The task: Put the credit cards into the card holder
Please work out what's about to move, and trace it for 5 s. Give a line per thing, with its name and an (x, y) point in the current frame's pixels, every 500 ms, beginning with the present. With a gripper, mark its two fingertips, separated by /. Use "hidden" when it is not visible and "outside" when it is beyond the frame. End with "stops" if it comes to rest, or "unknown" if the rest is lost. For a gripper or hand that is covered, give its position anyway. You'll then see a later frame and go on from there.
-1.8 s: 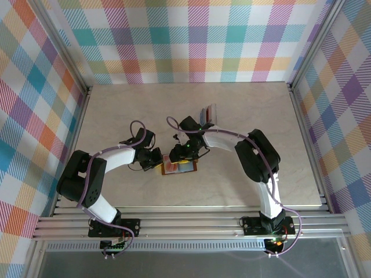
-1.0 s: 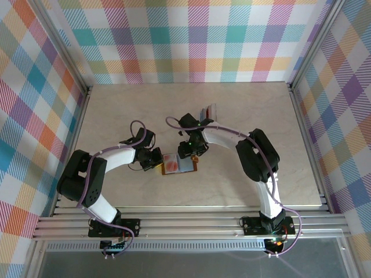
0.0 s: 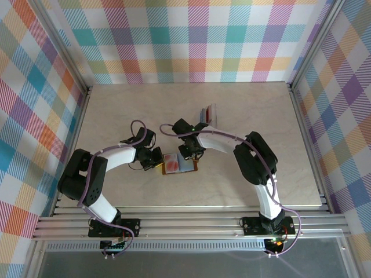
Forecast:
robot's right gripper: (187, 156)/(192, 153) (183, 155)/(189, 152) (183, 158)/(188, 155) (183, 158)/(184, 158) (181, 154)/(181, 154) (169, 155)/(174, 154) (166, 158)/(173, 157) (166, 154)/(175, 153) (183, 151)/(190, 151) (185, 157)/(194, 156) (183, 159)/(191, 159)

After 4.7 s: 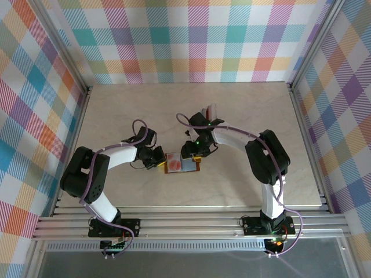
robot's left gripper: (164, 162)/(165, 162) (165, 162)/(165, 162) (165, 162)/(165, 162) (165, 162)/(165, 162) (165, 163)/(166, 163) (165, 163)/(166, 163) (165, 163)/(166, 162) (165, 162)/(167, 160) (166, 161)/(166, 161) (167, 158)/(167, 158) (172, 158)/(173, 158)
robot's right gripper: (184, 158)/(193, 158) (181, 160)/(190, 160) (184, 153)/(193, 152) (182, 158)/(191, 156) (176, 161)/(184, 161) (173, 163)/(182, 165) (170, 159)/(178, 161) (166, 161)/(174, 163) (165, 161)/(173, 164) (163, 159)/(172, 163) (163, 158)/(172, 163)

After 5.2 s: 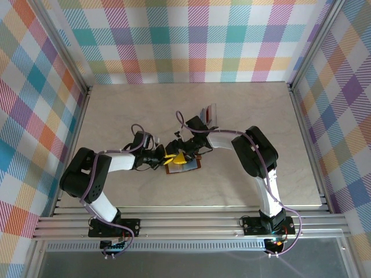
robot's right gripper: (164, 157)/(173, 162) (170, 145)/(179, 150) (191, 130)/(202, 131) (192, 135)/(203, 134) (189, 138)/(201, 135) (190, 138)/(202, 135) (189, 138)/(202, 135) (186, 140)/(198, 138) (186, 138)/(196, 138) (188, 137)/(195, 137) (194, 136)/(196, 136)

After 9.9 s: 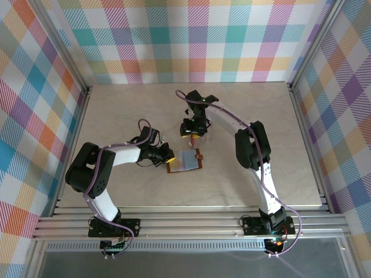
robot's left gripper: (174, 158)/(174, 158) (174, 158)/(174, 158) (174, 159)/(175, 159) (175, 159)/(175, 159) (175, 159)/(175, 159) (175, 159)/(175, 159) (173, 157)/(173, 157) (181, 140)/(181, 139) (188, 138)/(188, 138) stops
robot's right gripper: (183, 137)/(192, 137) (184, 138)/(190, 138) (184, 138)/(189, 138) (186, 138)/(189, 138) (189, 138)/(190, 138) stops

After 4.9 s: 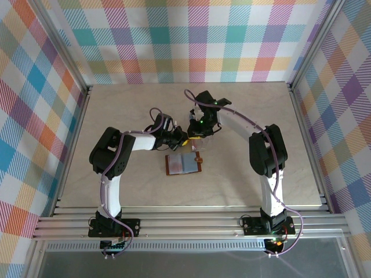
red and white credit card: (193, 142) (193, 142) (194, 141) (196, 139) (200, 134) (203, 132) stops
robot's right gripper: (190, 138)/(192, 138) (191, 138)/(191, 138) (195, 138)/(195, 138) (197, 136)/(197, 136) (202, 131)/(203, 131) (206, 129)/(206, 129) (208, 128)/(208, 128) (208, 126)/(209, 126) (208, 126)/(208, 126) (205, 128)/(208, 129) (205, 129)/(209, 130)

